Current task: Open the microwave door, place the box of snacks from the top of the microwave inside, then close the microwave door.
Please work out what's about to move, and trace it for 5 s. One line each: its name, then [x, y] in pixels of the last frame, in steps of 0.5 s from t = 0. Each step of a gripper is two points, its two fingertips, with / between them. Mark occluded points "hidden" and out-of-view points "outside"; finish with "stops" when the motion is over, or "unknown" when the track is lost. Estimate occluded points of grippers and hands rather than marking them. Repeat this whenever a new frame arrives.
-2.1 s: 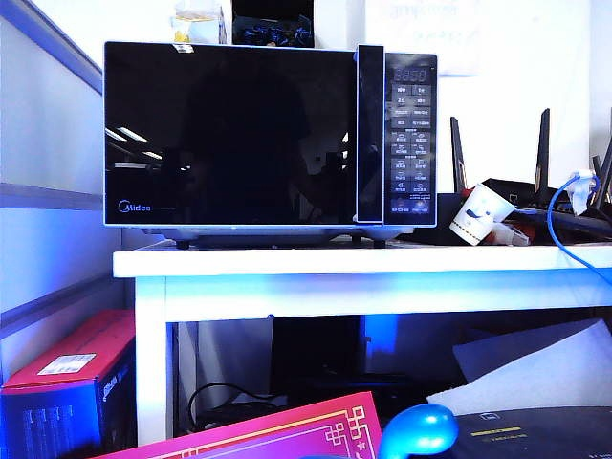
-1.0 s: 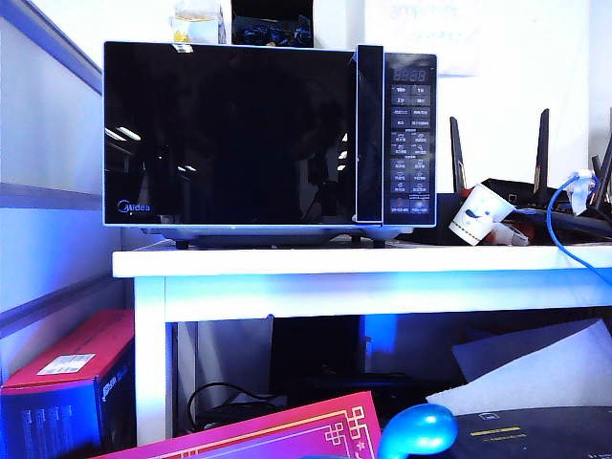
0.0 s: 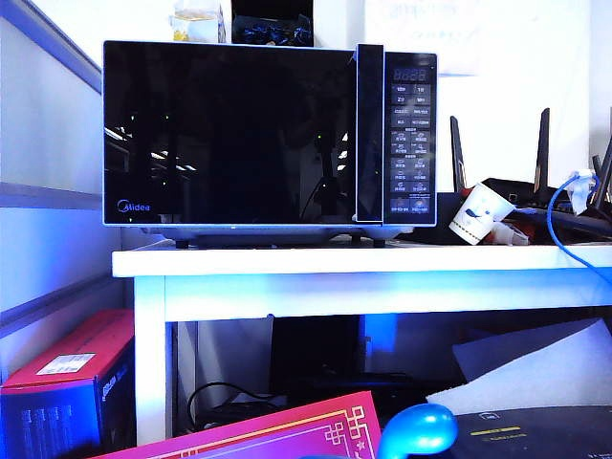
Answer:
robot's right gripper: outside outside [374, 29]/[427, 47] [342, 60]/[399, 69] [337, 104]/[393, 111] [333, 105]/[387, 111] [340, 118]/[392, 122] [340, 120]/[383, 123] [349, 119]/[370, 120] [353, 119]/[374, 120] [341, 112]/[372, 115]

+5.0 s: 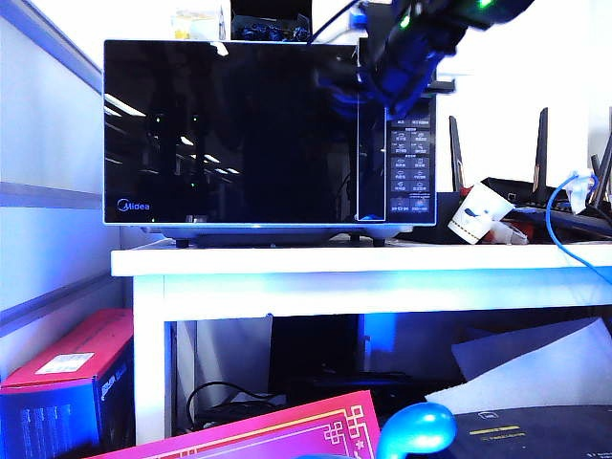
robot's right gripper: [335, 108]/[373, 112] [331, 51]/[387, 56] outside [392, 5]/[425, 35] [371, 37]/[398, 70] [354, 36]/[381, 70] outside/[374, 45] outside/[370, 10] outside/[394, 19] [356, 35]/[382, 71] outside/[364, 48]

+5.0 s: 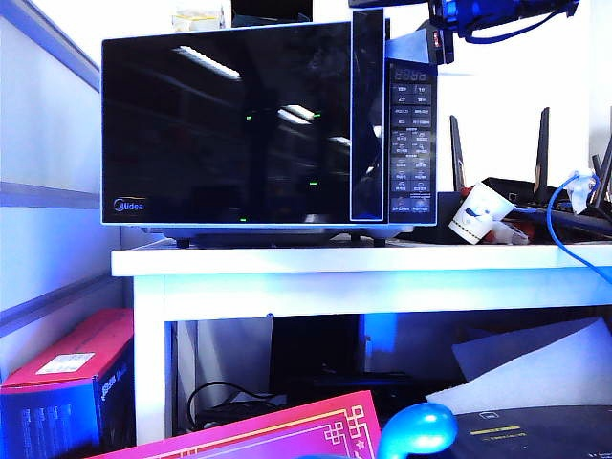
black microwave door: [244, 124] [240, 122] [234, 121] [232, 120] [231, 120] [231, 120] [236, 122] [239, 124] [239, 123] [231, 118] [221, 114]
robot's left gripper: outside outside outside [257, 11]/[257, 11] [262, 28]/[262, 28] [263, 29]/[263, 29] [263, 35]/[263, 35] [264, 36]/[264, 36] [265, 36]/[265, 36] [266, 26]/[266, 26] outside
robot's right gripper: outside/[363, 47] outside/[359, 35] outside/[337, 29] outside/[324, 24] outside/[323, 23] outside/[341, 21] outside outside/[413, 19] [381, 61]/[409, 82] [346, 32]/[366, 61] outside/[340, 41]

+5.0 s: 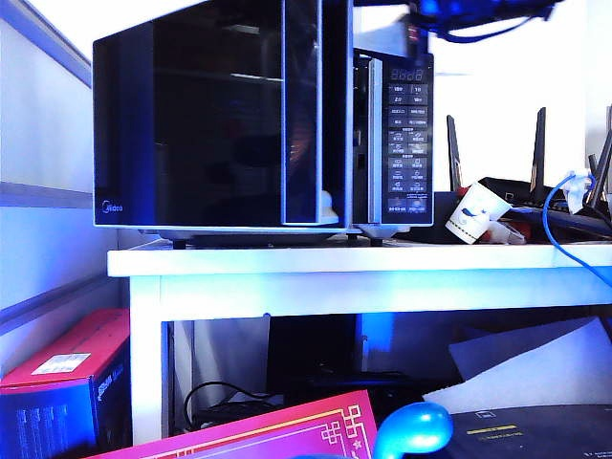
black microwave door: [221, 114] [197, 109] [151, 105] [92, 103] [57, 105] [32, 109] stops
robot's left gripper: outside outside outside [203, 11]/[203, 11] [184, 31]/[184, 31] [158, 57]/[158, 57] [161, 49]/[161, 49] outside outside [175, 2]/outside outside
robot's right gripper: outside/[337, 39] outside/[278, 19] outside outside outside outside outside outside outside outside outside

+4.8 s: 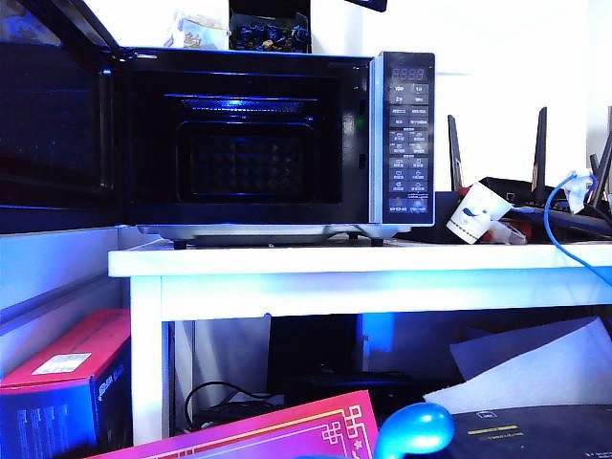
black microwave door: [29, 110] [29, 110] [29, 110] [29, 110] [29, 110] [29, 110] [29, 110] [29, 110] [29, 110] [29, 110] [46, 108]
robot's left gripper: outside outside outside [175, 14]/[231, 5] [164, 17]/[222, 17] [145, 13]/[204, 22] outside [183, 0]/outside [174, 12]/[230, 6] [178, 16]/[232, 12] [181, 29]/[235, 30]

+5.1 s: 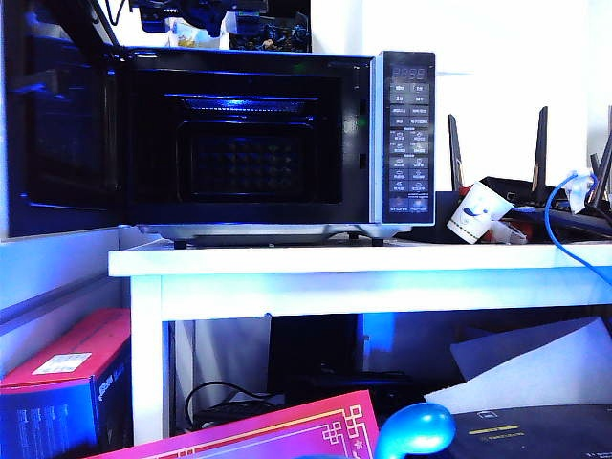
small white snack box: [197, 31] [197, 31] [197, 31] [197, 31] [197, 31] [199, 31] [201, 24] [203, 16] hidden hidden hidden
robot's left gripper: [179, 33]/[234, 34] [171, 39]/[226, 45] [165, 32]/[220, 35] [169, 43]/[222, 43] [180, 46]/[229, 43] [191, 47]/[222, 45] [199, 44]/[227, 44] outside outside outside outside

